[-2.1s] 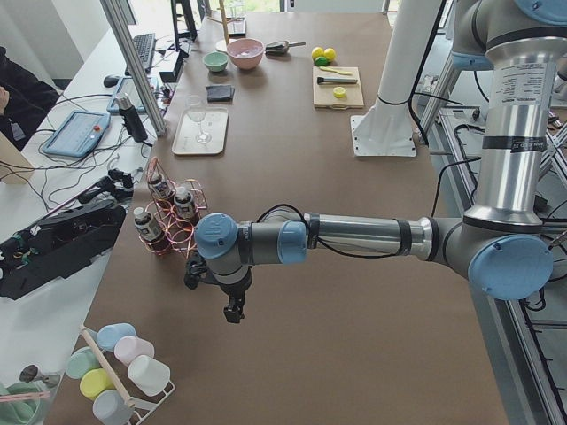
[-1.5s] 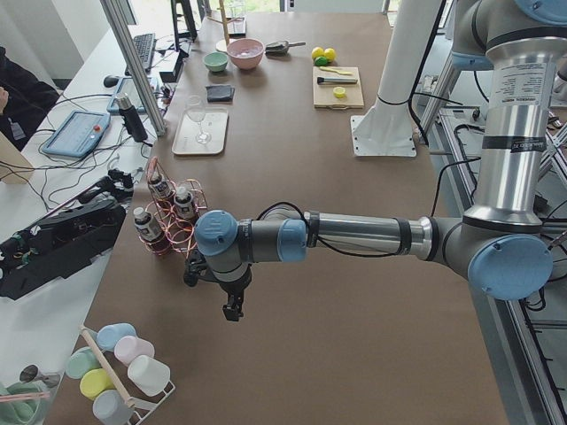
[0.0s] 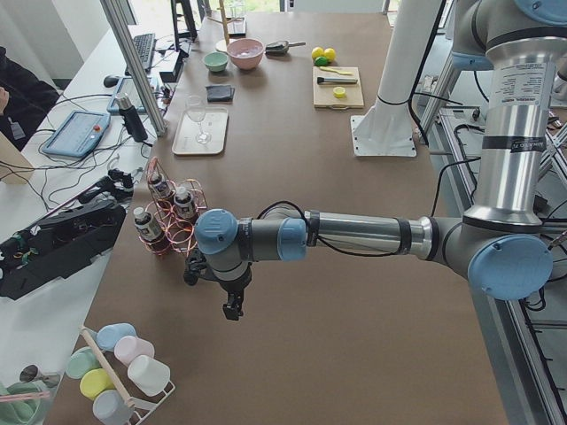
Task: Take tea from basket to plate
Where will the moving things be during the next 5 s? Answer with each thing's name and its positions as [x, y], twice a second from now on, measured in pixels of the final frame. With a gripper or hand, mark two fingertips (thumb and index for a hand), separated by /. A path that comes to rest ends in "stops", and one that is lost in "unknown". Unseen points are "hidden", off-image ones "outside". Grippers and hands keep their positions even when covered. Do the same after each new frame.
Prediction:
robot's left gripper: [239, 314]/[248, 282] [239, 313]/[247, 281] [239, 314]/[247, 282] [237, 310]/[246, 278] [222, 292]/[234, 262] [171, 254]/[196, 233] [140, 217]/[173, 205] [124, 183]/[159, 178] [133, 169]/[166, 166] [143, 168]/[174, 166] [140, 168]/[171, 166]

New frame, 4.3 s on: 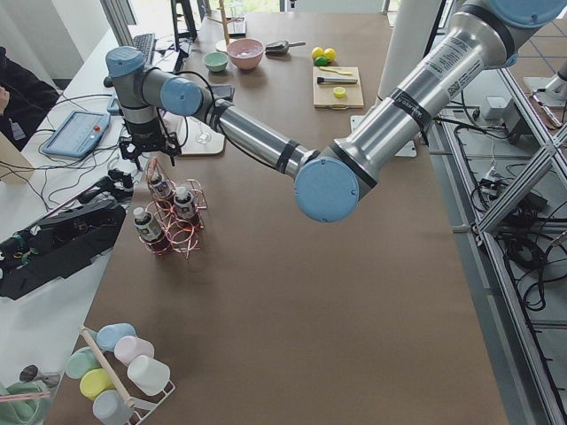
copper wire basket: [175, 215] [175, 215] [175, 215] [175, 215] [180, 207] [187, 197] [200, 187] [216, 177] [236, 158] [258, 137] [272, 125]
tea bottle: [162, 190] [162, 190] [162, 190] [162, 190] [166, 182] [171, 172] [184, 162] [201, 152] [223, 135] [247, 116] [261, 105]
tea bottle: [152, 231] [152, 231] [152, 231] [152, 231] [157, 224] [165, 214] [178, 204] [194, 195] [217, 175] [241, 152] [256, 139]
tea bottle: [187, 209] [187, 209] [187, 209] [187, 209] [191, 201] [197, 191] [210, 182] [227, 173] [247, 156] [268, 135] [281, 123]
robot's left gripper: [141, 169]/[173, 166] [142, 167]/[173, 165] [137, 169]/[168, 167] [146, 175]/[165, 173] [150, 173]/[158, 173] [157, 154]/[165, 154] [180, 134]/[188, 134] [202, 126]/[211, 127] [227, 119]/[234, 120] [253, 96]/[260, 96] [274, 82]/[280, 82]

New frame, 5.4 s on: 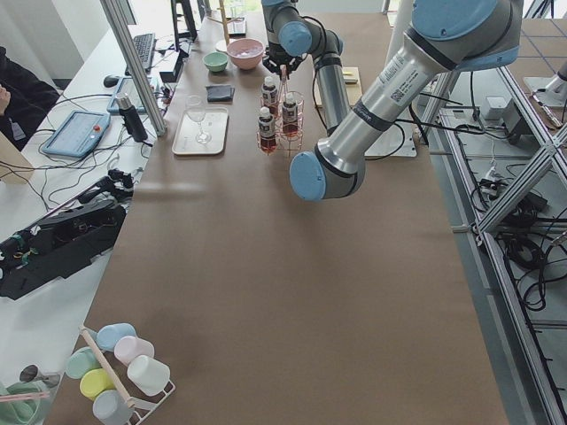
copper wire basket: [281, 118] [295, 117] stops
tea bottle: [270, 97] [283, 102] stops
tea bottle: [267, 130] [281, 131] [284, 131] stops
tea bottle: [290, 115] [304, 113] stops
human hand: [4, 94]/[2, 112] [4, 94]/[2, 112] [4, 94]/[2, 112] [4, 94]/[2, 112] [4, 89]/[2, 105] [4, 84]/[1, 96] [4, 79]/[1, 88] outside outside outside [19, 112]/[17, 122]
robot's right gripper: [296, 8]/[298, 1] [296, 8]/[298, 1] [296, 8]/[298, 2] [296, 8]/[298, 1] [296, 8]/[299, 1] [296, 8]/[298, 2] [292, 9]/[294, 4] [280, 16]/[284, 11] [260, 40]/[269, 33] [253, 53]/[266, 46] [255, 68]/[268, 61]

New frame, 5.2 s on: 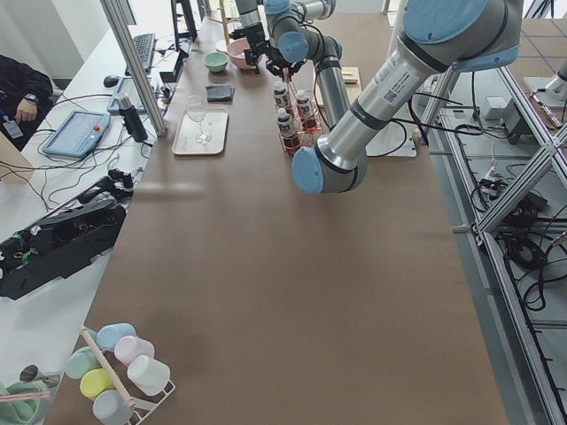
copper wire basket: [299, 118] [299, 118] [299, 118] [299, 118] [299, 118] [296, 117] [294, 115] [292, 114] [299, 116] [272, 131] [255, 158]
tea bottle: [283, 103] [283, 103] [282, 102] [281, 98] [279, 94] [256, 81] [232, 67] [208, 54] [202, 75] [201, 90] [203, 98]
tea bottle: [288, 131] [288, 131] [288, 131] [288, 131] [288, 131] [285, 130] [281, 129] [278, 128] [286, 133] [258, 148] [240, 178]
tea bottle: [306, 112] [306, 112] [306, 112] [305, 112] [305, 112] [303, 112] [301, 112] [300, 112] [307, 113] [281, 128] [265, 155]
human hand: [19, 112]/[17, 122] [24, 113]/[26, 124] [30, 113]/[34, 125] [32, 114]/[36, 125] [34, 115]/[39, 125] outside outside outside outside outside outside
robot's left gripper: [284, 82]/[289, 81] [284, 82]/[289, 81] [284, 81]/[289, 81] [284, 81]/[290, 80] [285, 80]/[290, 79] [285, 81]/[291, 80] [286, 80]/[292, 79] [293, 79]/[299, 78] [286, 79]/[292, 79] [271, 92]/[278, 92] [247, 119]/[254, 119]
robot's right gripper: [259, 74]/[274, 66] [270, 86]/[283, 77] [275, 90]/[286, 82] [279, 89]/[284, 86] [275, 78]/[280, 75] [264, 44]/[270, 41] [241, 24]/[248, 23] [205, 32]/[211, 30] [199, 56]/[204, 54] [200, 73]/[203, 70] [203, 81]/[205, 78]

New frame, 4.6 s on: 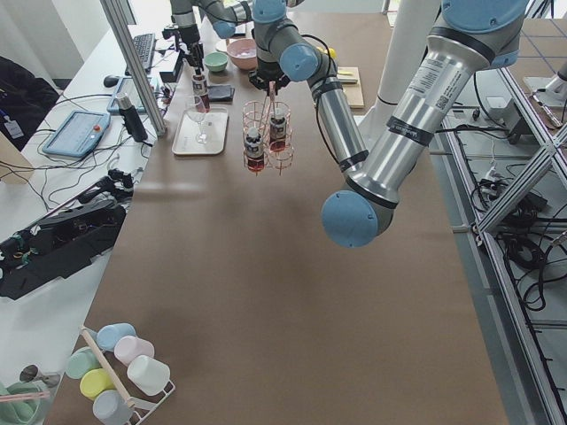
copper wire basket: [268, 133] [253, 162] [234, 184] [214, 202] [192, 216] [170, 226] [164, 228] [166, 223] [169, 222] [173, 222] [177, 222]
tea bottle: [254, 150] [238, 183] [216, 206] [192, 224] [167, 237] [143, 244] [137, 245] [141, 242] [145, 241] [148, 240] [151, 240]
tea bottle: [277, 130] [263, 159] [245, 180] [224, 198] [203, 211] [179, 221] [173, 223] [177, 220] [180, 219] [183, 219] [186, 220]
human hand: outside outside outside [45, 109]/[48, 116] [33, 104]/[36, 112] [10, 94]/[13, 104] [4, 88]/[8, 98] [7, 86]/[13, 93] [9, 84]/[15, 90] outside outside
robot's left gripper: [268, 95]/[275, 94] [244, 124]/[251, 124] [215, 162]/[223, 162] [191, 175]/[200, 176] [161, 171]/[170, 172] [136, 185]/[144, 186] [133, 191]/[141, 193] [134, 190]/[142, 192] [137, 189]/[146, 191] [127, 183]/[158, 188] [127, 181]/[160, 187]
robot's right gripper: [200, 74]/[203, 71] [203, 82]/[205, 78] [205, 84]/[207, 80] [205, 84]/[208, 77] [218, 72]/[222, 63] [250, 56]/[251, 48] [284, 34]/[284, 26] [295, 15]/[295, 7] [295, 9]/[295, 1] stops

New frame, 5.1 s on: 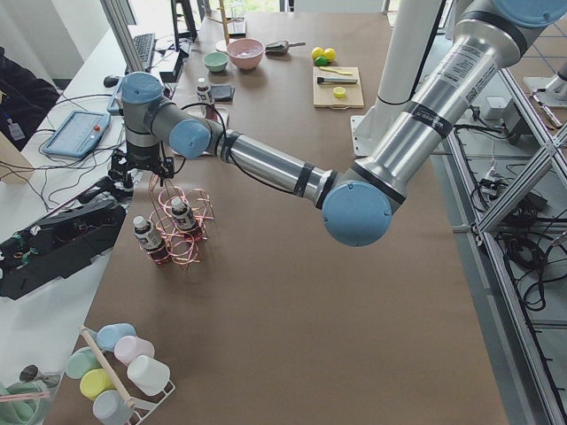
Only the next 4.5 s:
robot's left gripper: [128, 181]/[161, 185] [158, 183]/[191, 177] [192, 203]/[214, 180] [212, 249]/[228, 224] [223, 265]/[238, 240] [244, 304]/[254, 274] [257, 324]/[263, 290] stops

